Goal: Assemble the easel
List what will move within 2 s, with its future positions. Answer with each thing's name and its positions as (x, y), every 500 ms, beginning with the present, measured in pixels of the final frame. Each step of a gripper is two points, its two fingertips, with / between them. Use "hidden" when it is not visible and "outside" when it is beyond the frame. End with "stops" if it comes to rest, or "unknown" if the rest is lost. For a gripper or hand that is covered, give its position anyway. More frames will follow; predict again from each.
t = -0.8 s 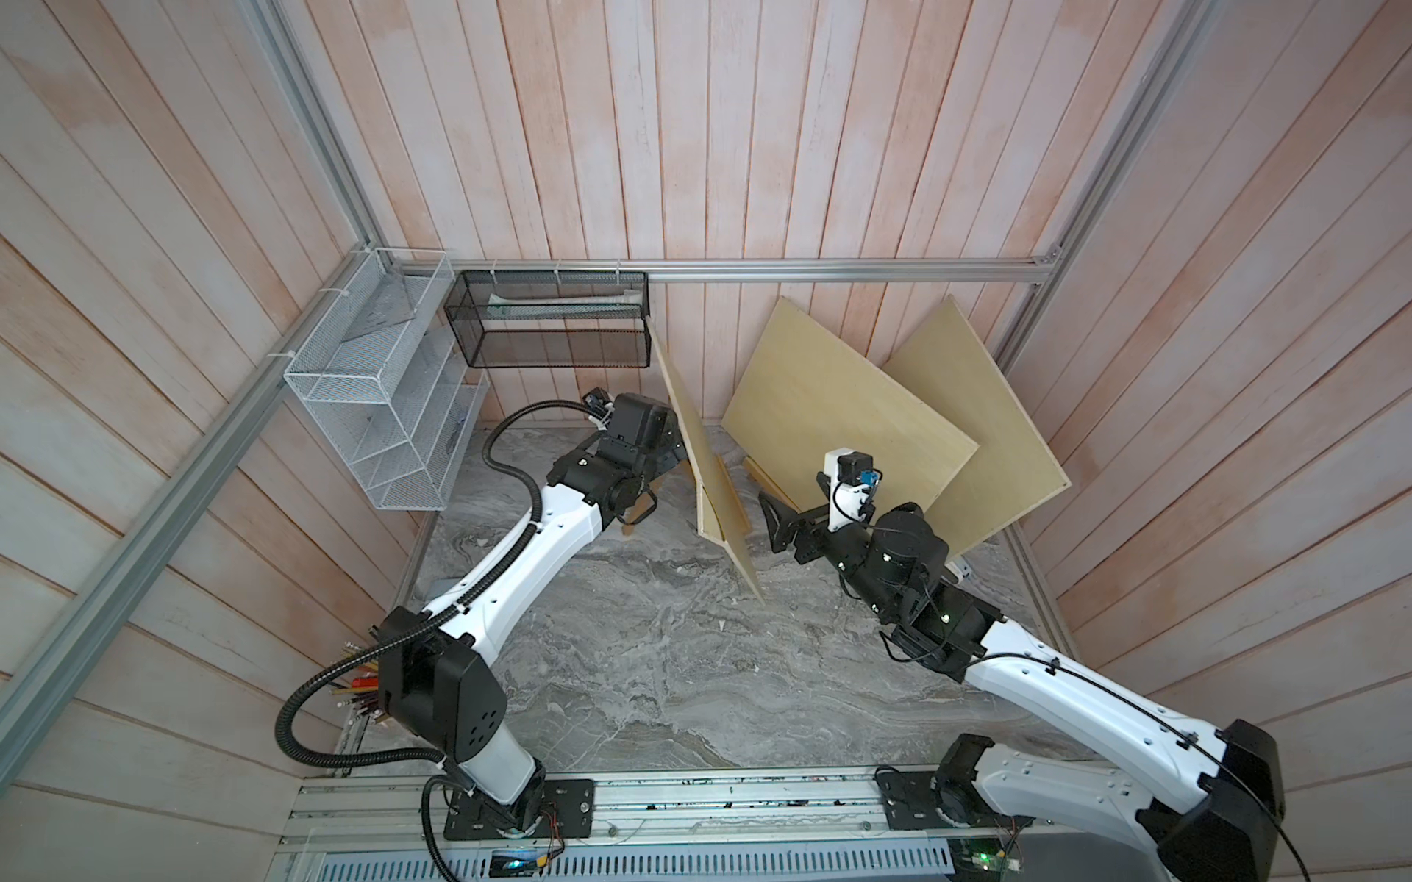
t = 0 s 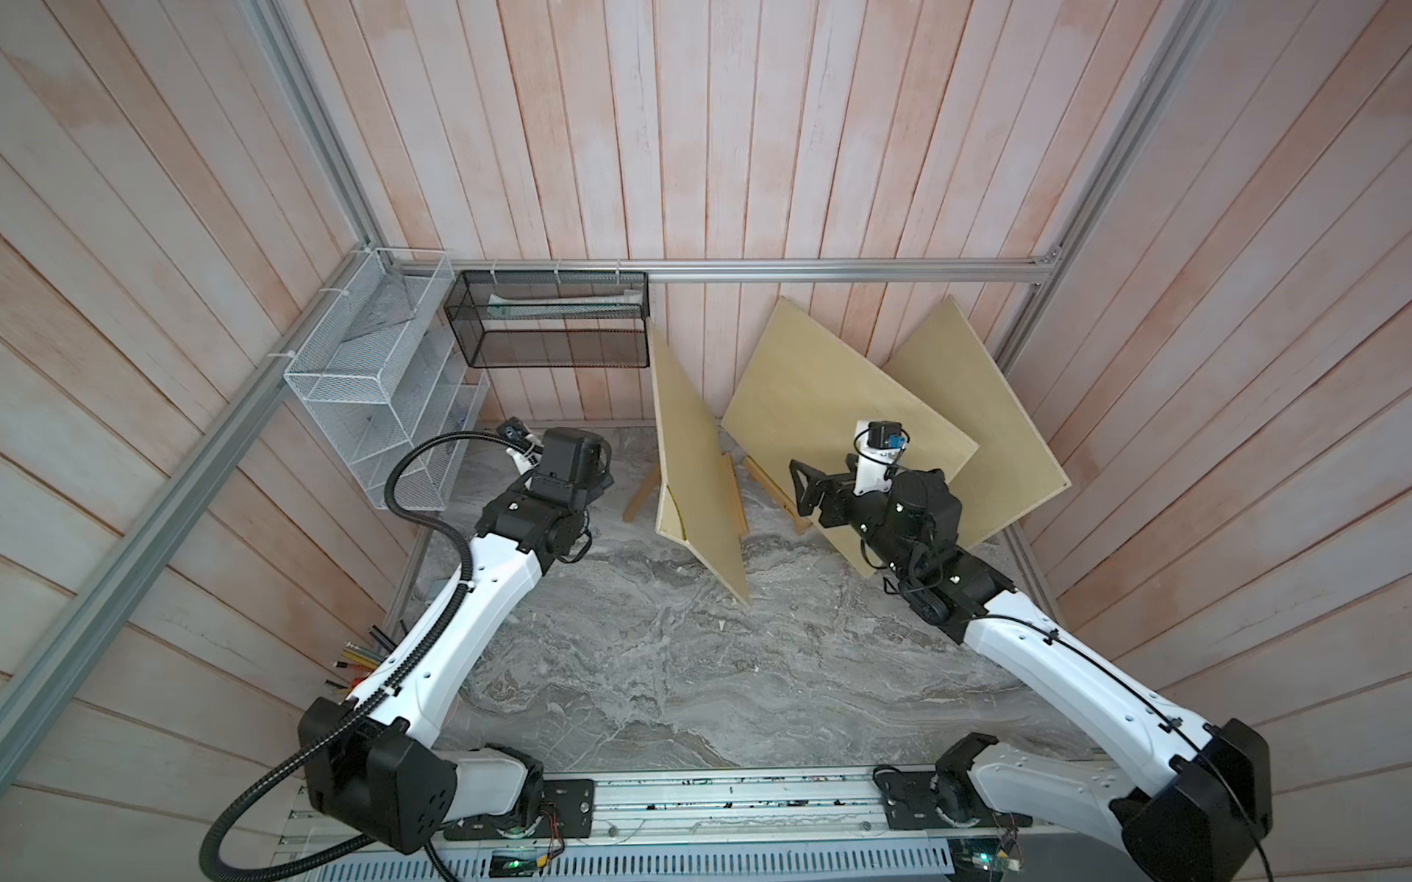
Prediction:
robot's left gripper: (531, 496)/(583, 461) (482, 563)/(536, 539) (495, 559)/(547, 542) (481, 542)/(534, 522) (502, 543)/(556, 532)
robot's right gripper: (792, 464)/(845, 458) (830, 554)/(885, 548) (886, 538)/(942, 544) (888, 521)/(943, 526) (899, 534)/(954, 539)

